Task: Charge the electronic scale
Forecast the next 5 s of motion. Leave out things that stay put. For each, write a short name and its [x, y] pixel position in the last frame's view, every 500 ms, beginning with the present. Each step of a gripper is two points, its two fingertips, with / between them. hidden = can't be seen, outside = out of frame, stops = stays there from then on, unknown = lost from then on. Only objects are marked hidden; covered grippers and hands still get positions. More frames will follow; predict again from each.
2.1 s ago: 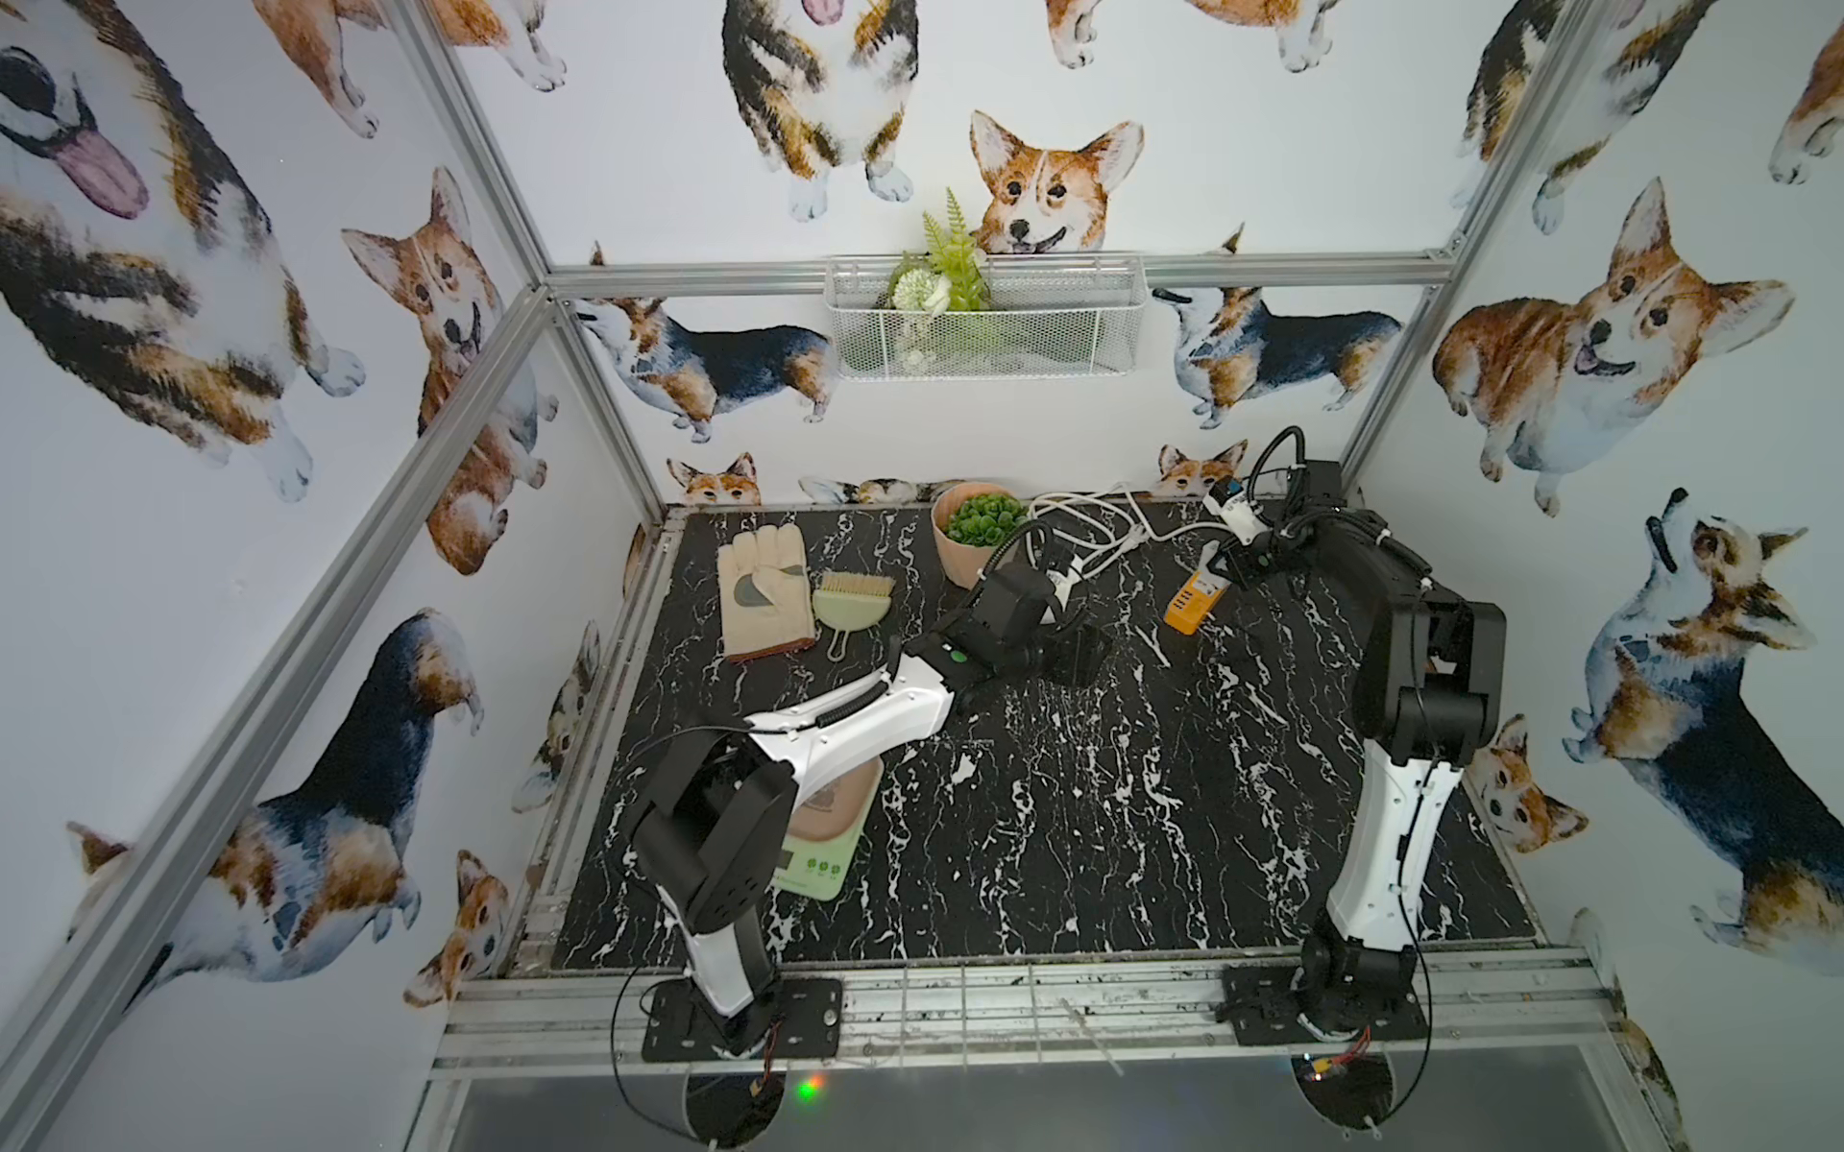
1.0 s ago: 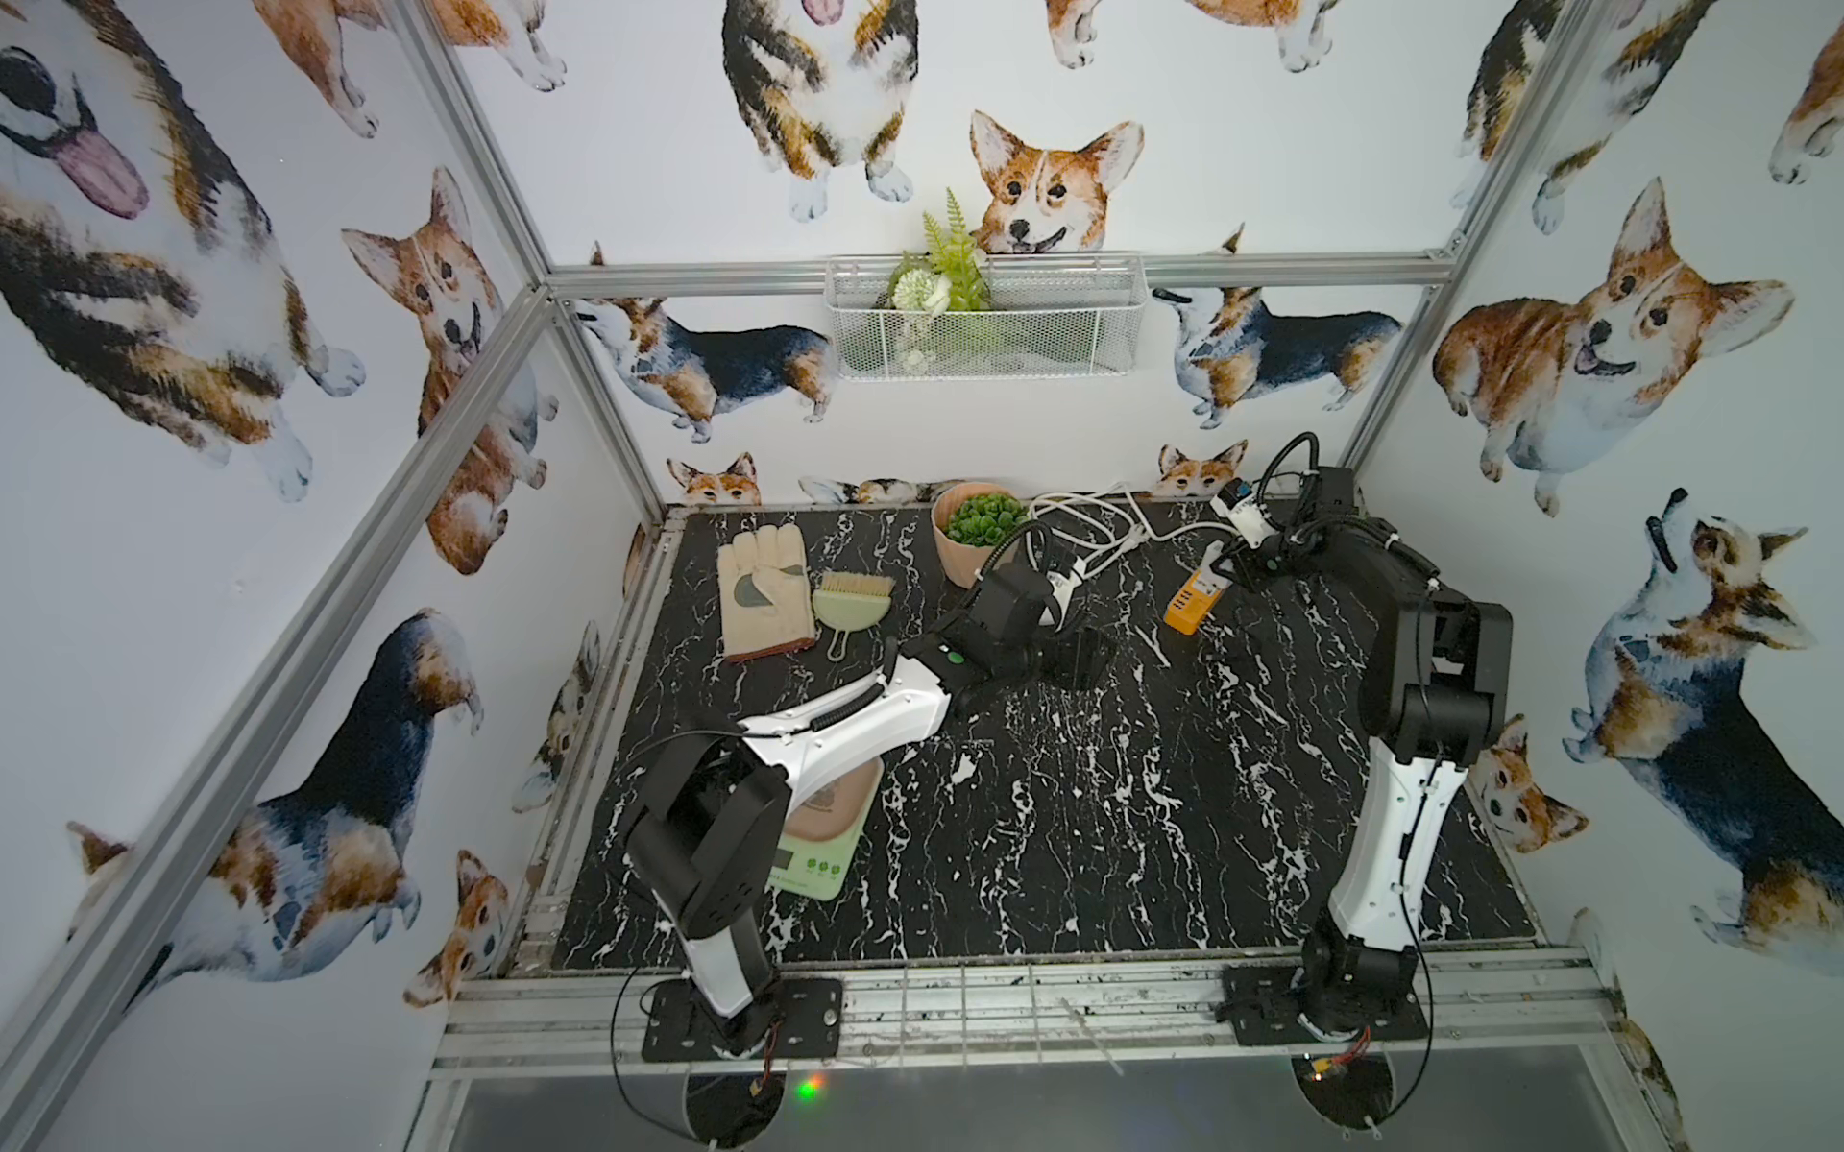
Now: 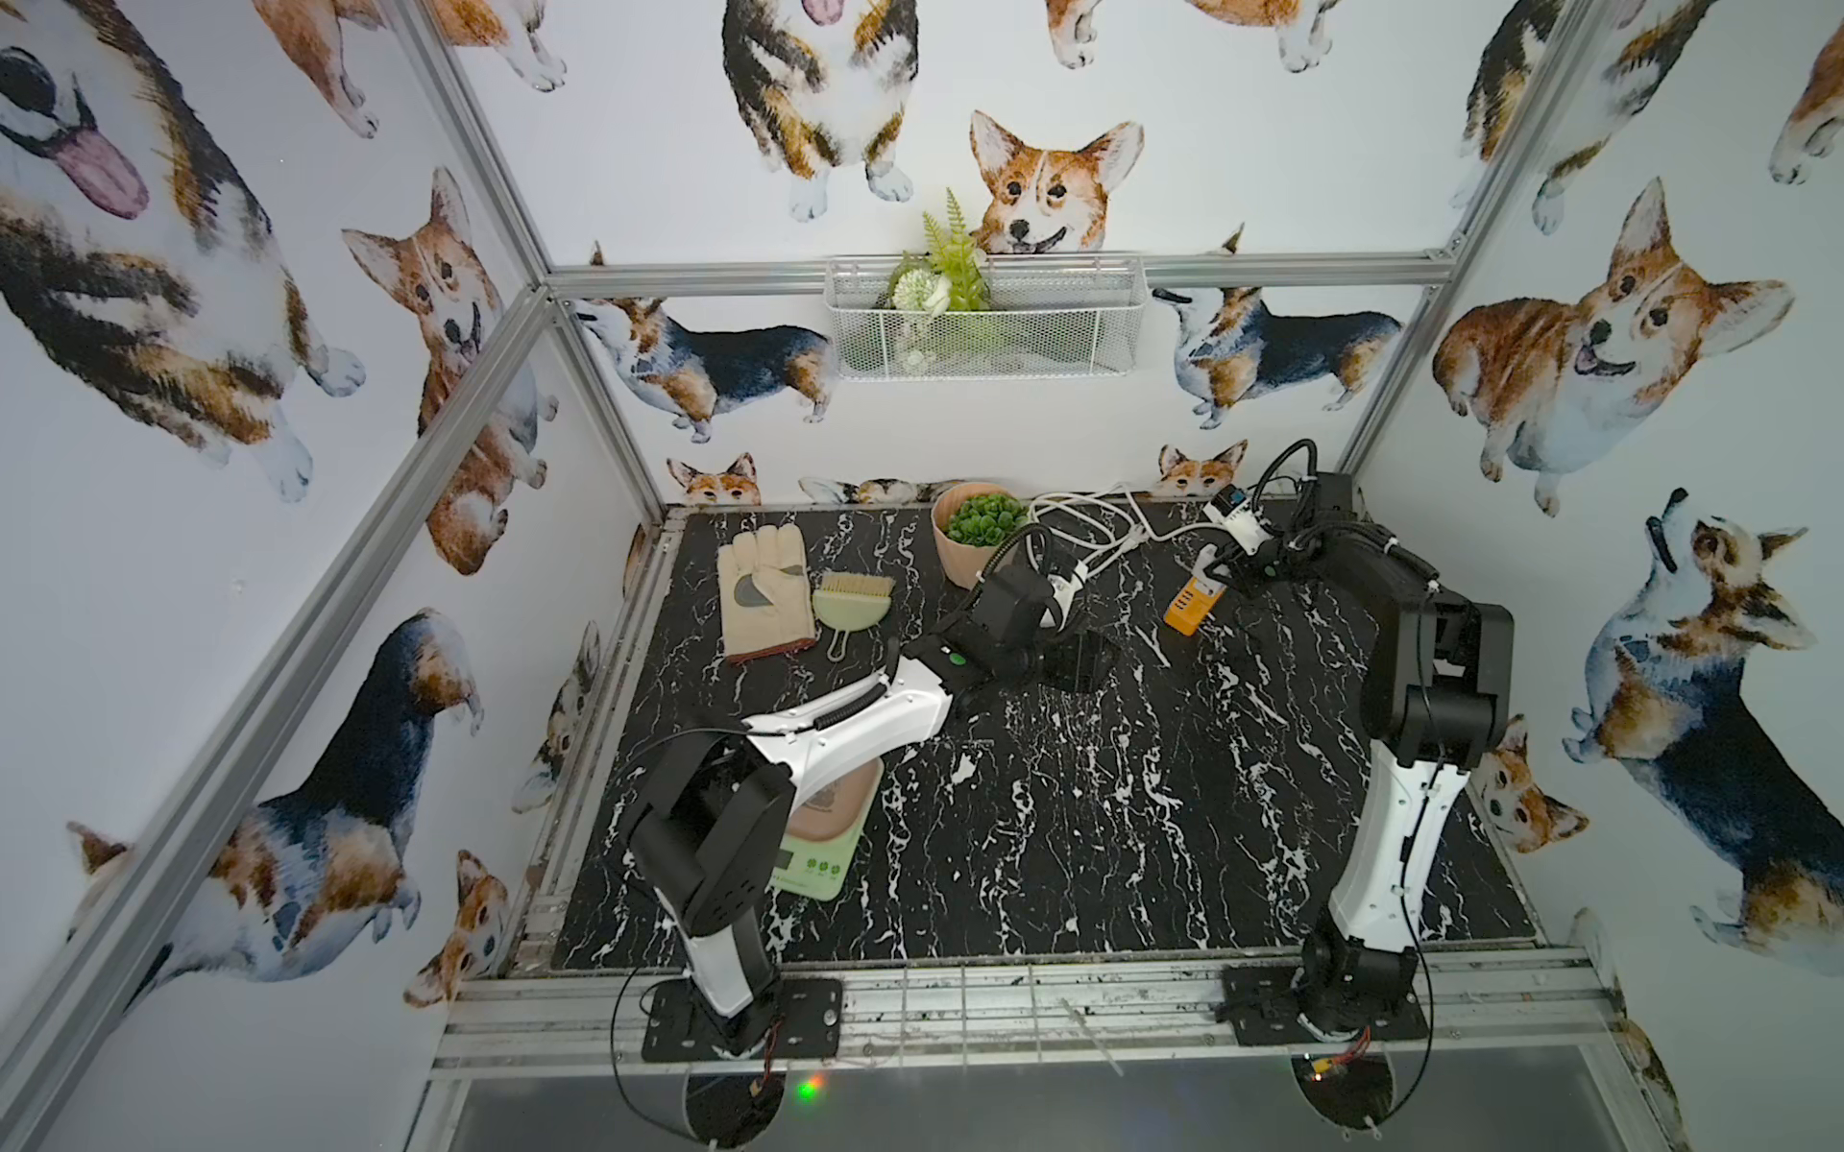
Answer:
orange power strip: [1199, 590] [1191, 593] [1189, 594] [1188, 596] [1172, 608] [1141, 637] [1132, 652] stops
green electronic scale with pink tray: [812, 815] [812, 815] [812, 815] [812, 815] [812, 815] [812, 815] [812, 815] [812, 815] [812, 815] [839, 802] [873, 786]
left gripper: [1115, 651]/[1103, 680] [1117, 651]/[1106, 680] [1118, 651]/[1106, 680] [1118, 651]/[1106, 680] [1112, 649]/[1103, 680] [1075, 642]/[1068, 676] [1006, 644]/[1001, 678] [850, 711]/[818, 726] [811, 747]/[789, 764] [824, 755]/[804, 771] [850, 755]/[830, 769]
right gripper: [1207, 570]/[1230, 588] [1193, 573]/[1218, 590] [1189, 574]/[1215, 591] [1188, 575]/[1214, 593] [1172, 588]/[1198, 605] [1139, 609]/[1165, 626] [1124, 612]/[1150, 629] [1187, 605]/[1202, 631] [1223, 648]/[1240, 674] stops

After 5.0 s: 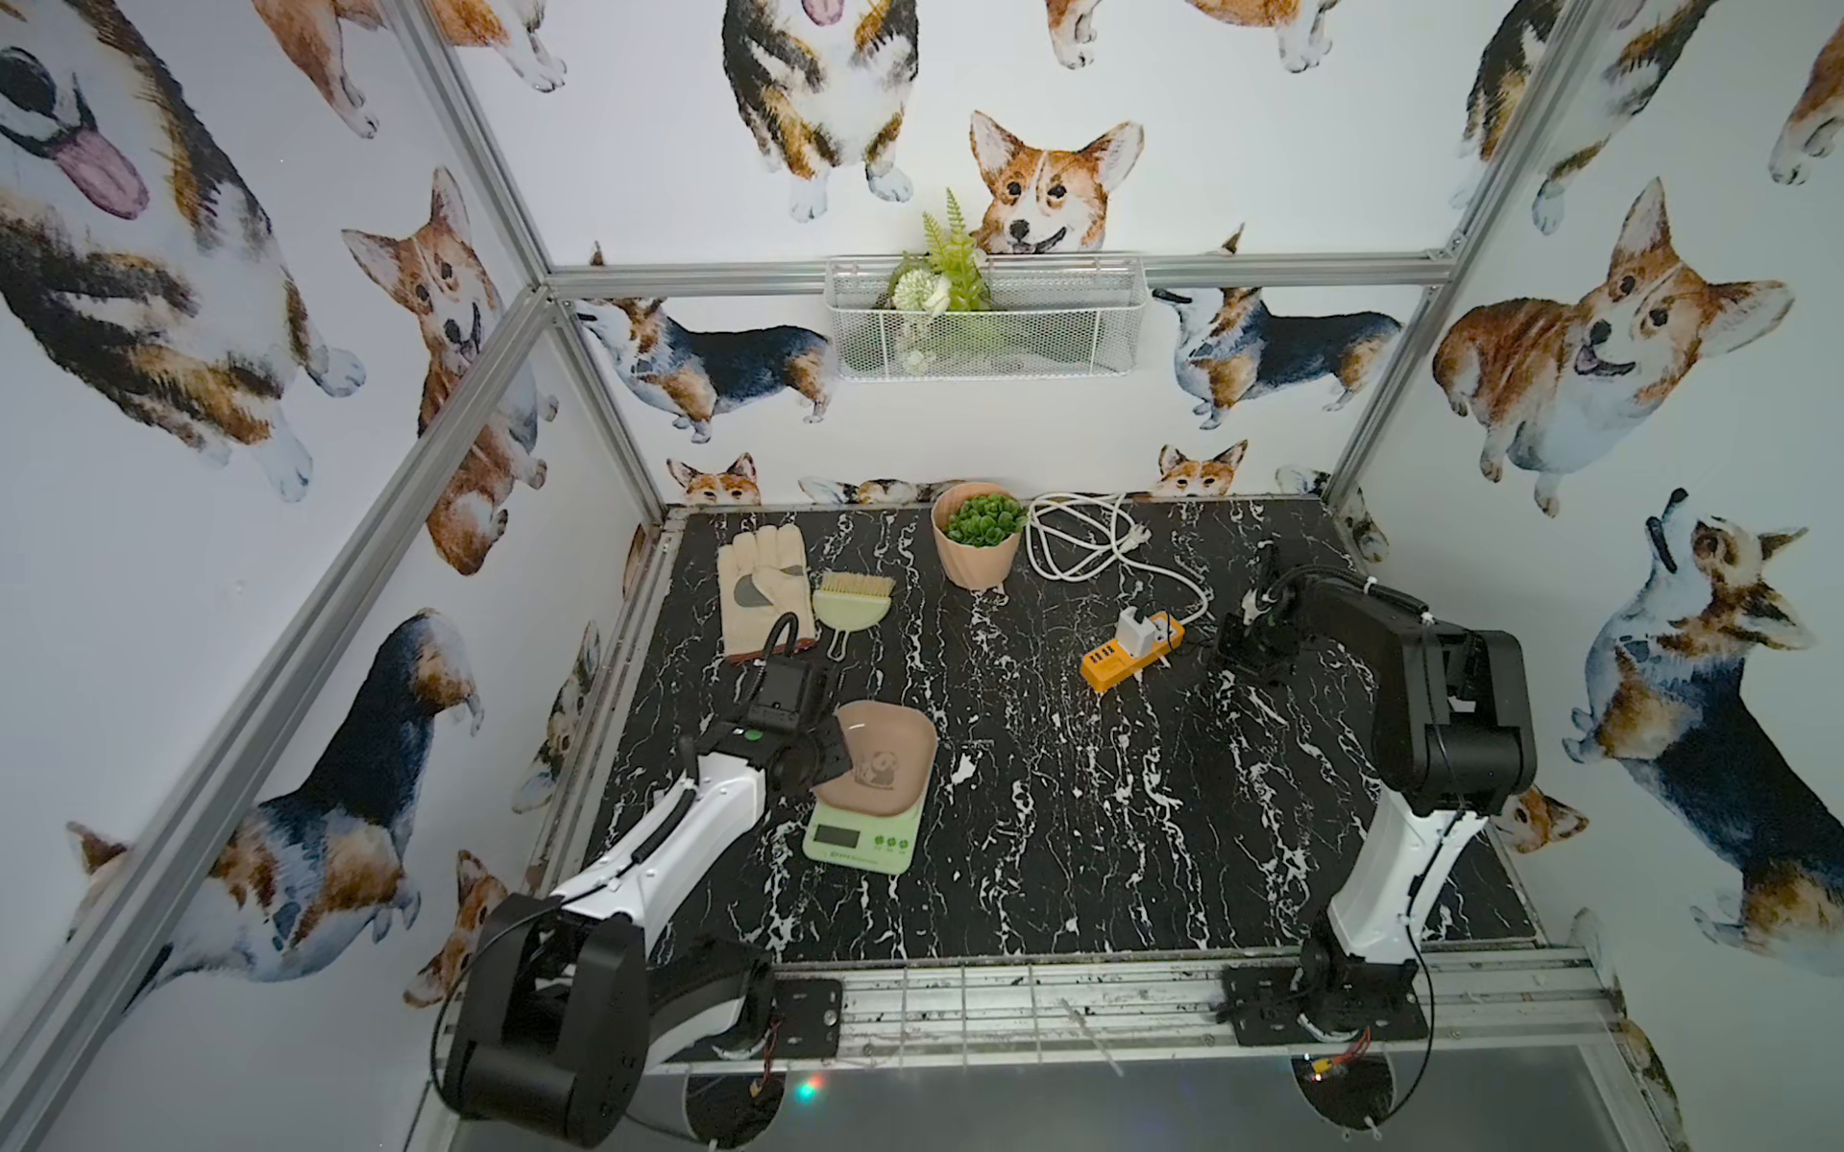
green electronic scale with pink tray: [873, 786] [920, 768] [933, 757] stops
left gripper: [850, 755]/[830, 769] [905, 728]/[885, 742] [955, 708]/[934, 725] [1040, 701]/[1018, 723] [1141, 703]/[1121, 732] [1140, 703]/[1120, 732] [1124, 709]/[1106, 737] [1124, 711]/[1106, 739] [1138, 716]/[1119, 740] [1157, 712]/[1140, 735] [1160, 709]/[1143, 733]
right gripper: [1222, 654]/[1242, 677] [1220, 646]/[1241, 669] [1216, 647]/[1237, 670] [1216, 654]/[1235, 677] [1220, 654]/[1238, 677] [1198, 655]/[1218, 678] [1187, 665]/[1207, 688] [1187, 663]/[1207, 686] [1176, 643]/[1192, 666] stops

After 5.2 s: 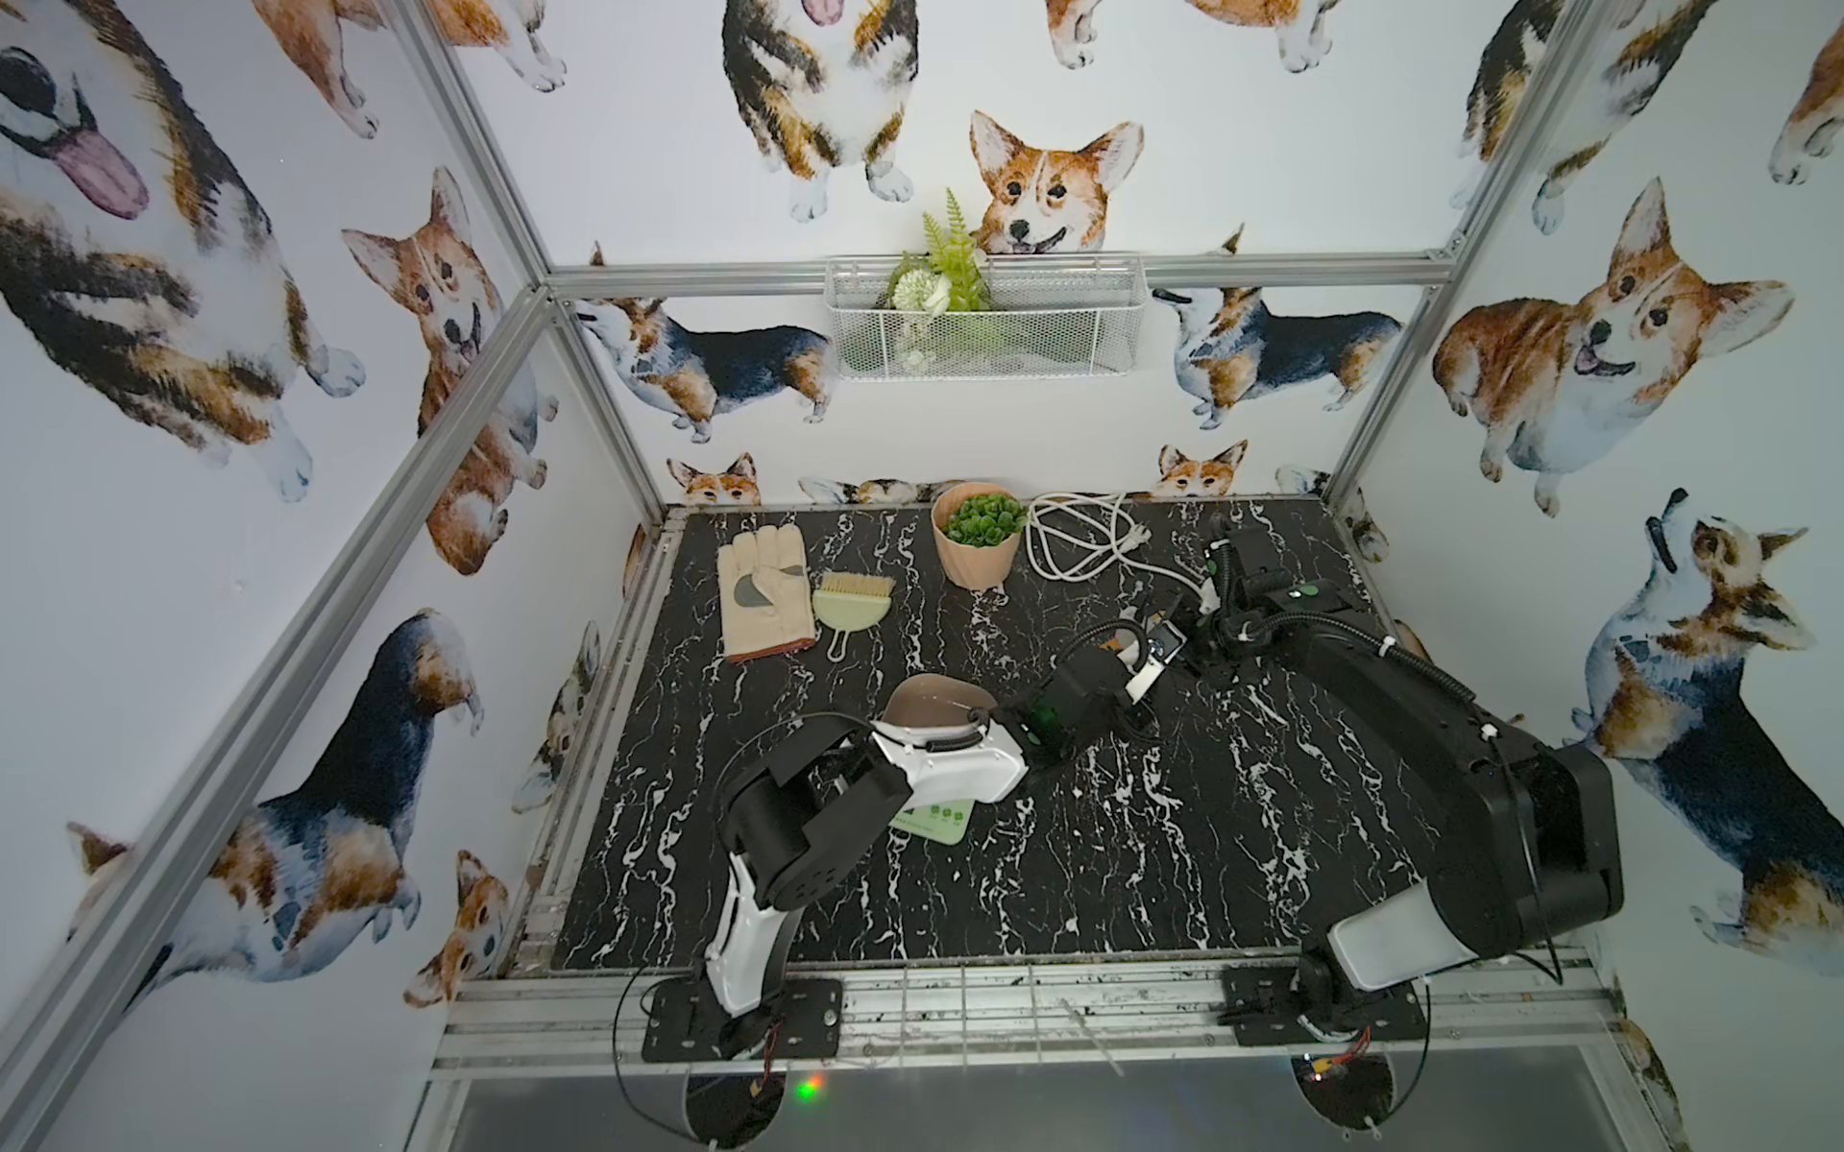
black charging cable: [1184, 654] [1184, 653] [1181, 651] [1154, 630] [1138, 626] [1129, 628] [1129, 628] [1128, 628] [1122, 630] [1128, 639] [1138, 647]
left gripper: [1161, 708]/[1144, 732] [1157, 711]/[1140, 734] [1150, 711]/[1133, 734] [1091, 681]/[1079, 698] [1079, 657]/[1073, 669] [1080, 639]/[1080, 648] [1080, 638]/[1080, 647] [1072, 636]/[1072, 644] [1047, 642]/[1047, 651] [1056, 662]/[1056, 670] [1083, 672]/[1083, 681]
right gripper: [1170, 639]/[1184, 662] [1170, 640]/[1184, 663] [1170, 642]/[1184, 665] [1172, 619]/[1175, 649] [1138, 619]/[1137, 647] [1100, 625]/[1097, 648] [1094, 630]/[1092, 649] [1092, 636]/[1092, 652] [1087, 650]/[1090, 667] [1084, 663]/[1089, 684] [1089, 660]/[1092, 683]

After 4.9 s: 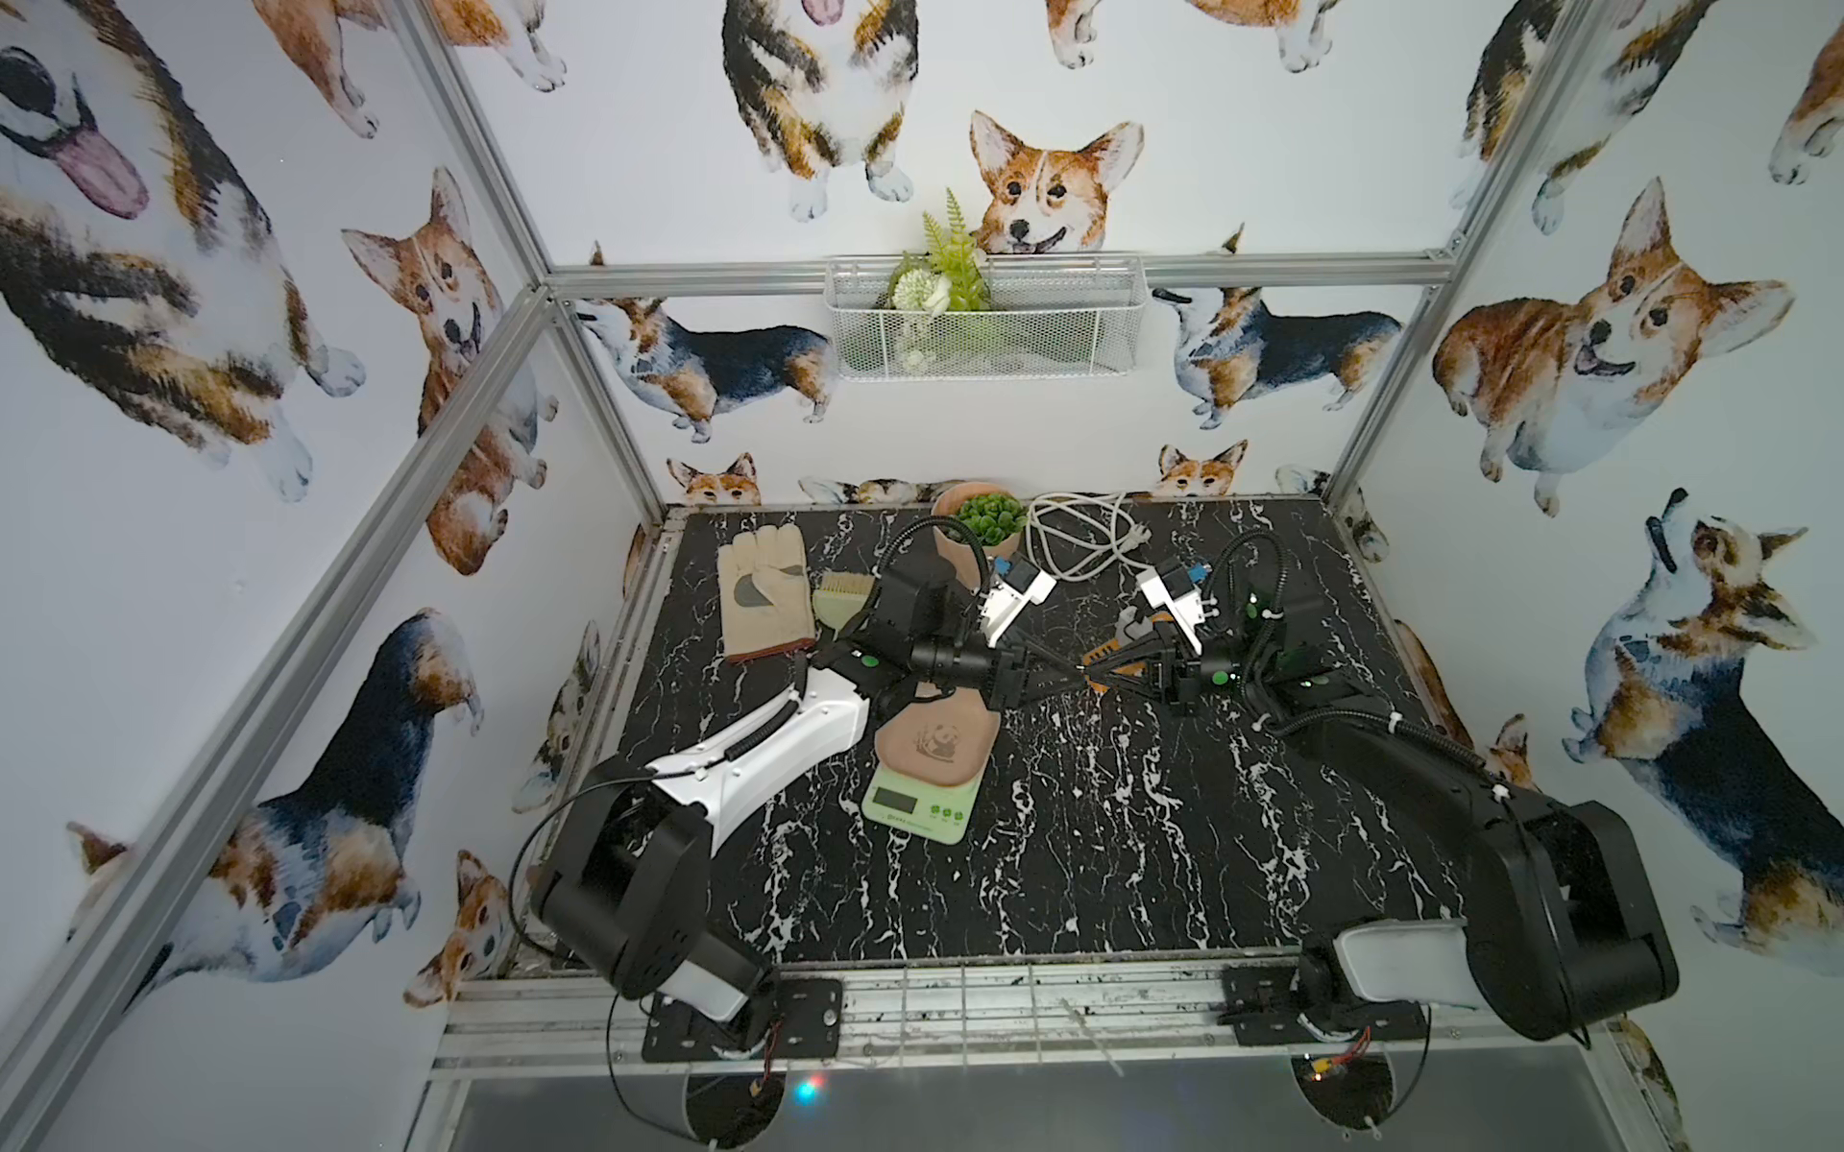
black charging cable: [1138, 648] [1138, 645] [1135, 639] [1135, 635] [1135, 634] [1135, 634] [1135, 634] [1141, 633] [1158, 646] [1170, 684] [1161, 688]
left gripper: [1083, 674]/[1083, 683] [1083, 665]/[1083, 674] [1080, 657]/[1080, 665] [1080, 651]/[1080, 659] [1080, 645]/[1080, 654] [1080, 645]/[1080, 654] [1080, 645]/[1080, 654] [1058, 631]/[1057, 657] [980, 638]/[972, 673] [901, 699]/[880, 712] [910, 704]/[890, 716]
right gripper: [1089, 660]/[1092, 683] [1089, 660]/[1092, 683] [1092, 651]/[1095, 674] [1096, 636]/[1096, 659] [1098, 631]/[1098, 648] [1098, 631]/[1098, 642] [1095, 634]/[1095, 645] [1102, 635]/[1102, 643] [1108, 659]/[1108, 667] [1103, 712]/[1103, 721] [1089, 717]/[1089, 725]

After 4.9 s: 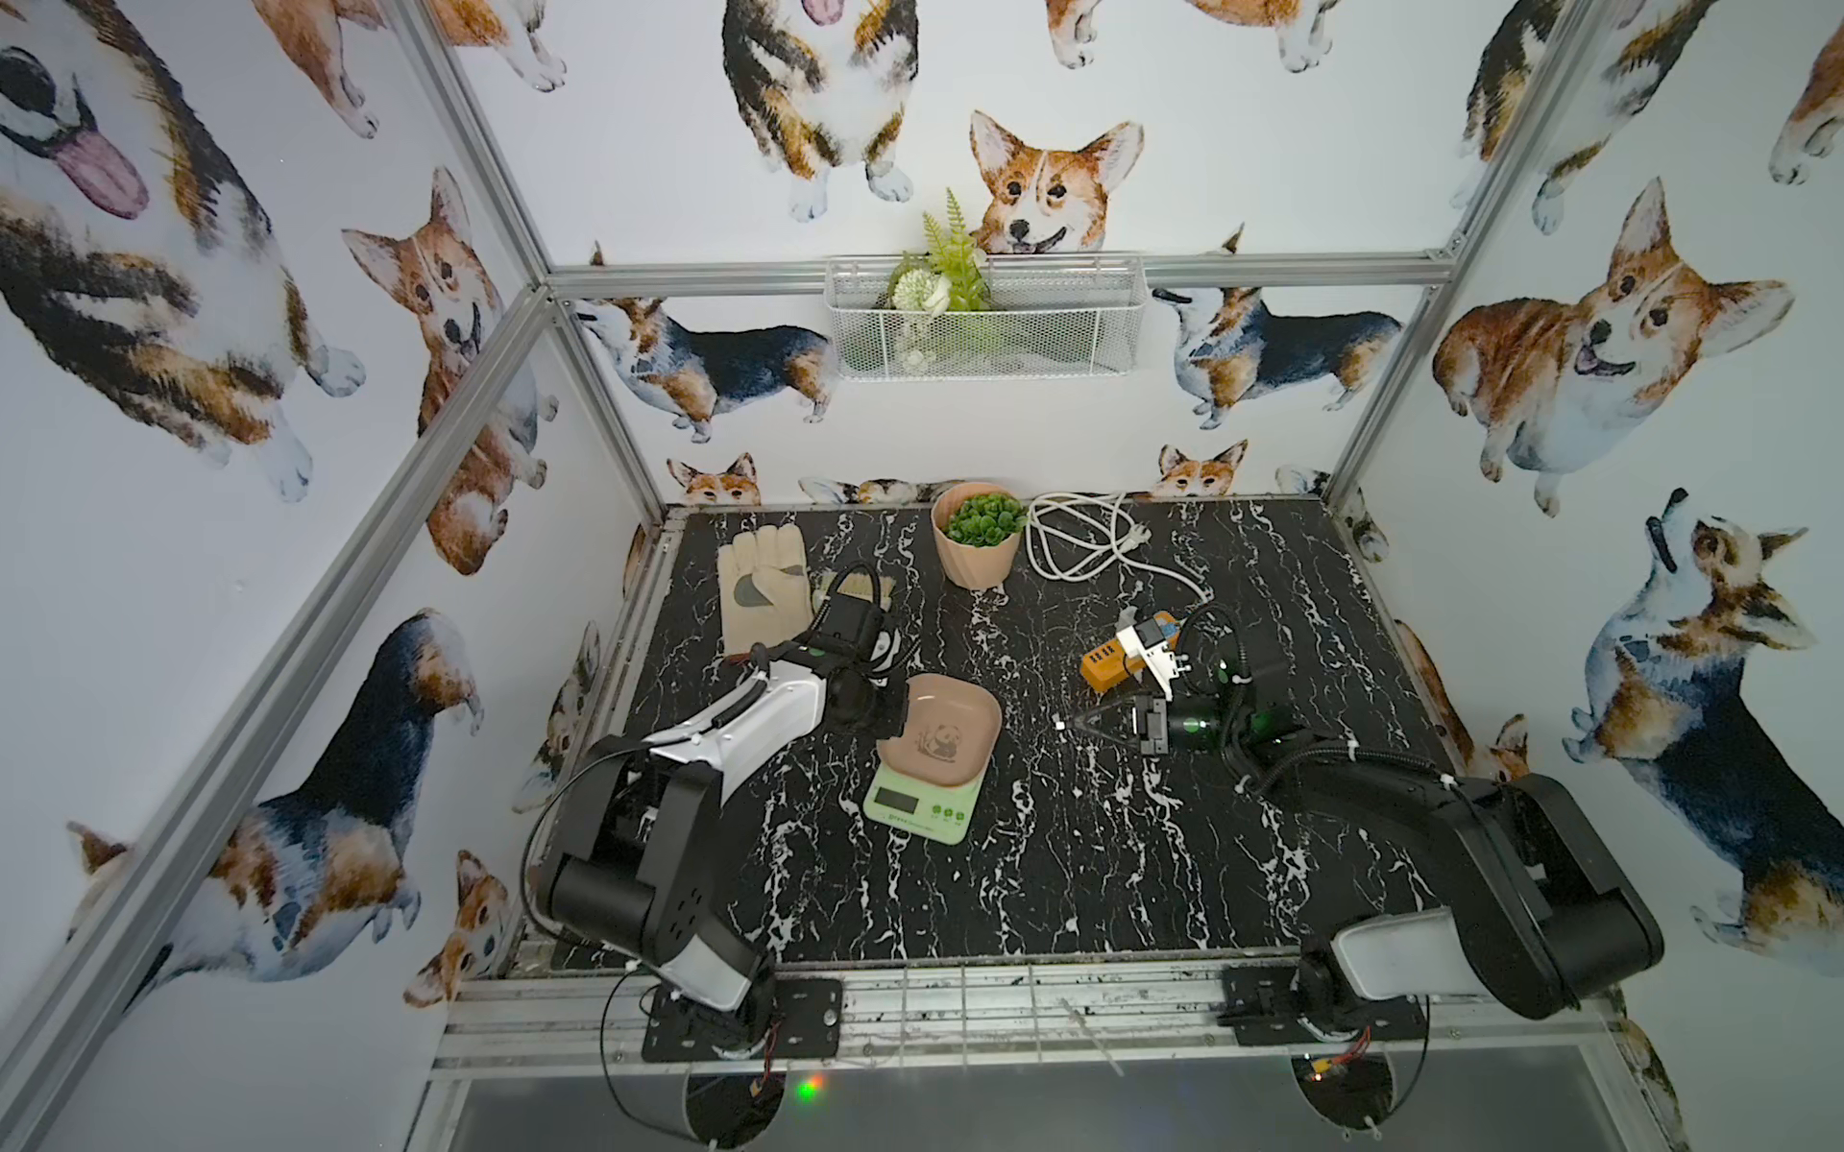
green electronic scale with pink tray: [933, 757] [962, 734] [985, 677] [988, 660] [990, 660] [988, 660] [982, 662] stops
left gripper: [908, 706]/[888, 717] [922, 694]/[908, 706] [936, 654]/[922, 668] [939, 639]/[925, 654] [941, 639]/[927, 654] [940, 638]/[926, 653] [936, 636]/[922, 651] stops
right gripper: [1089, 717]/[1089, 726] [1089, 714]/[1089, 723] [1089, 706]/[1089, 714] [1086, 703]/[1086, 711] [1084, 699]/[1084, 708] [1080, 697]/[1080, 706] [1072, 697]/[1072, 706] [1064, 691]/[1064, 700] [1060, 685]/[1060, 694] stops

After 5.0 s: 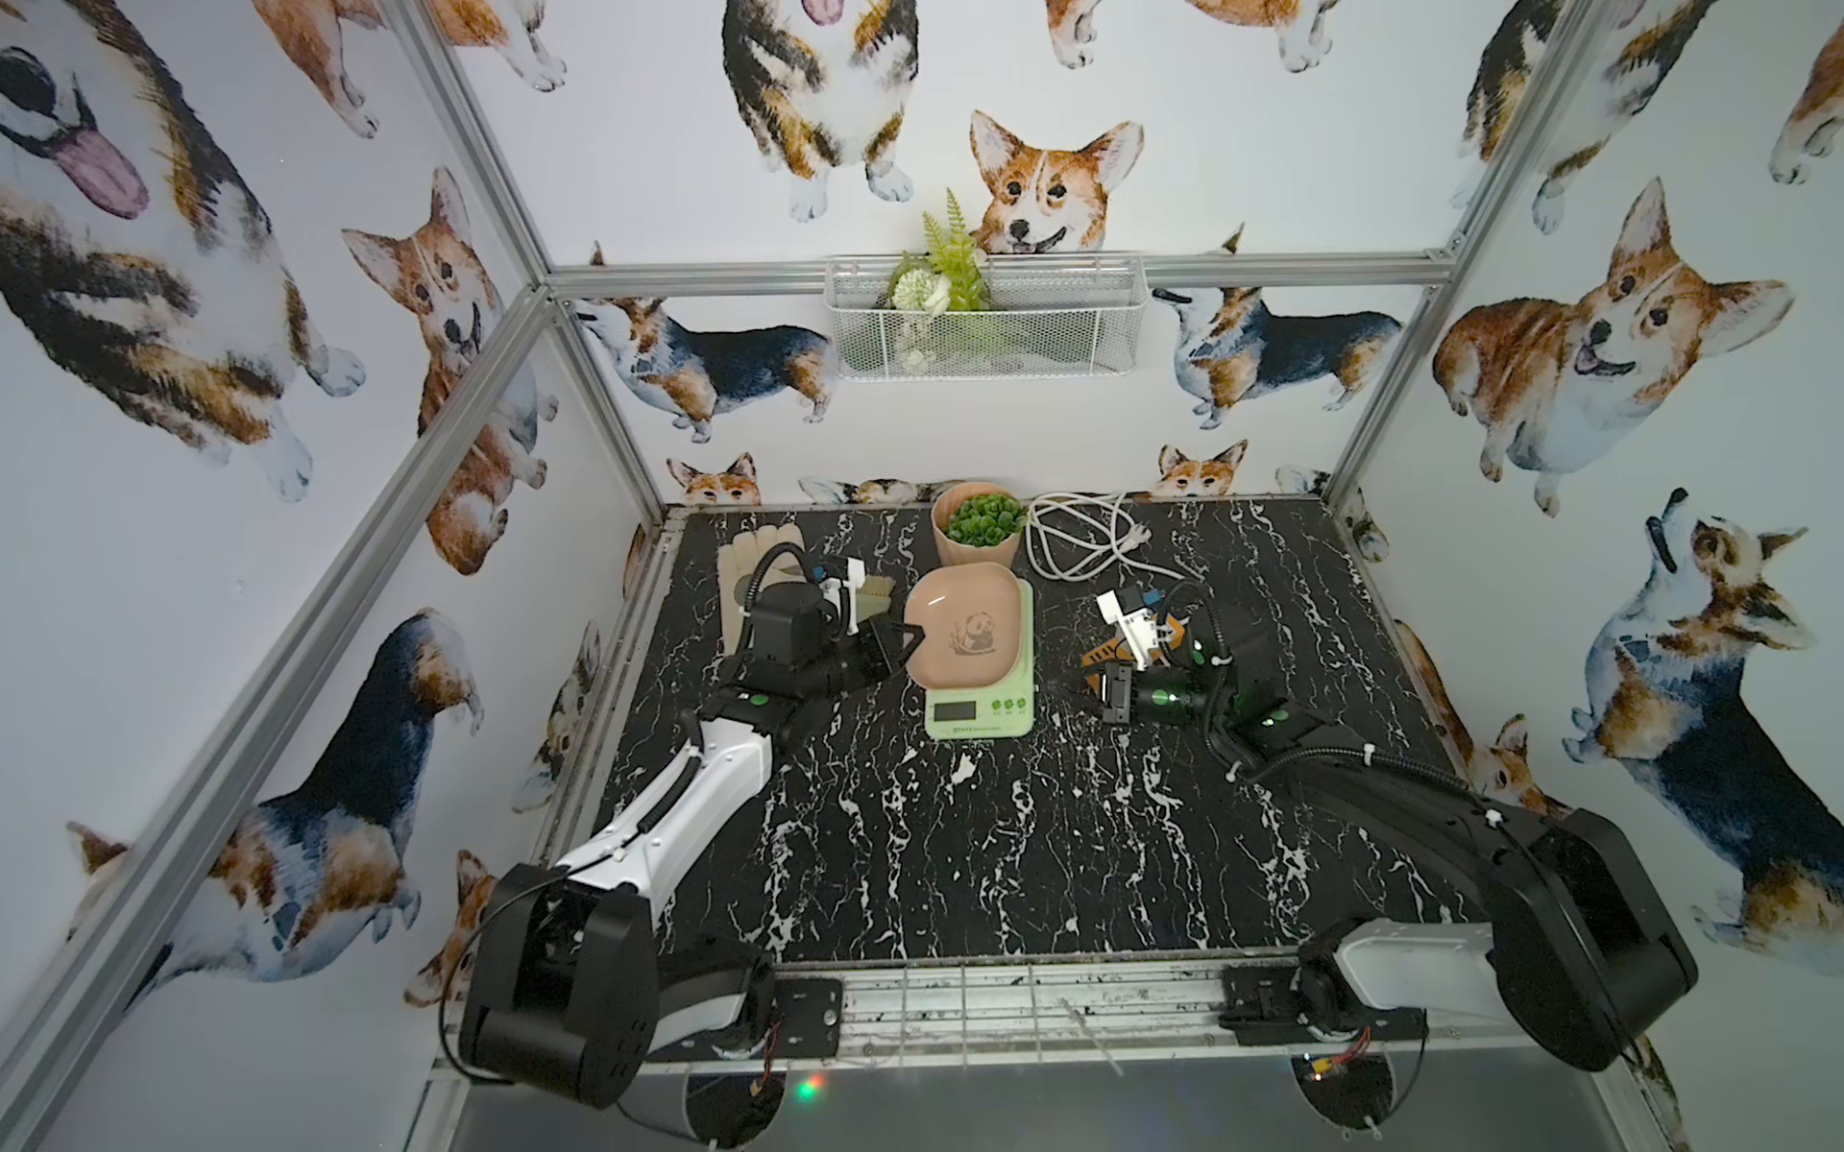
right gripper: [1052, 680]/[1052, 688] [1052, 674]/[1052, 683] [1054, 676]/[1054, 685] [1057, 679]/[1057, 688] [1057, 680]/[1057, 688] [1056, 677]/[1056, 686] [1052, 670]/[1052, 679] [1053, 665]/[1053, 674] [1057, 664]/[1057, 675] [1072, 657]/[1073, 677] [1101, 645]/[1103, 677]

